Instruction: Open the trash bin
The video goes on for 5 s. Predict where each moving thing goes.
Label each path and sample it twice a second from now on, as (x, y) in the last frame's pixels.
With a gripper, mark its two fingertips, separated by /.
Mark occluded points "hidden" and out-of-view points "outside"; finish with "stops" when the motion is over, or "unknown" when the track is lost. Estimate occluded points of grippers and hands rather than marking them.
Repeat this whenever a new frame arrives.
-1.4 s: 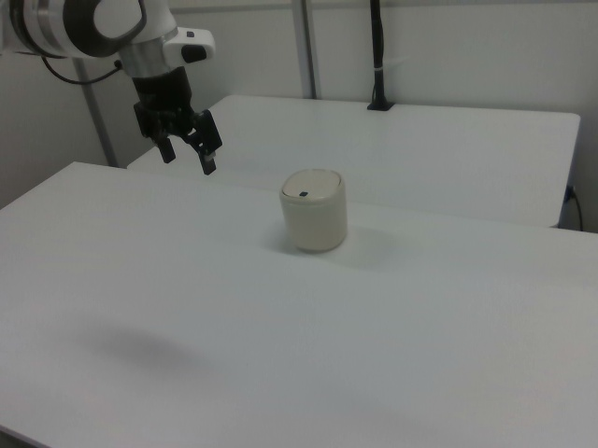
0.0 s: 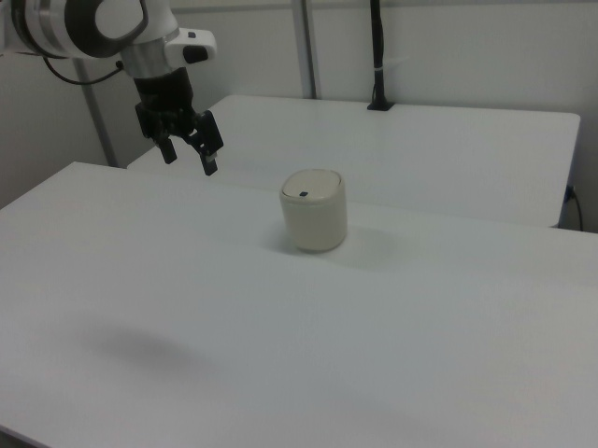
gripper: (212, 172)/(175, 162) (212, 172)/(175, 162) (217, 172)/(175, 166) (222, 170)/(184, 167) (225, 162)/(223, 161) (277, 165)/(277, 164) (310, 171)/(310, 171) (313, 182)/(313, 181) (310, 186)/(310, 186) (302, 188)/(302, 188) (302, 161)/(301, 161)

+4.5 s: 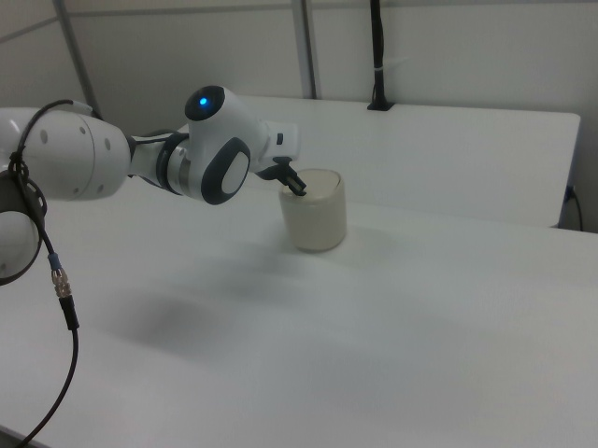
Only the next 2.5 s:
small cream trash bin with hinged lid: (313, 210) (314, 198) stops
gripper: (302, 188)/(302, 188) (301, 159)/(301, 159) (264, 144)/(263, 143) (231, 162)/(212, 142) (202, 176)/(176, 155) (208, 178)/(169, 164)

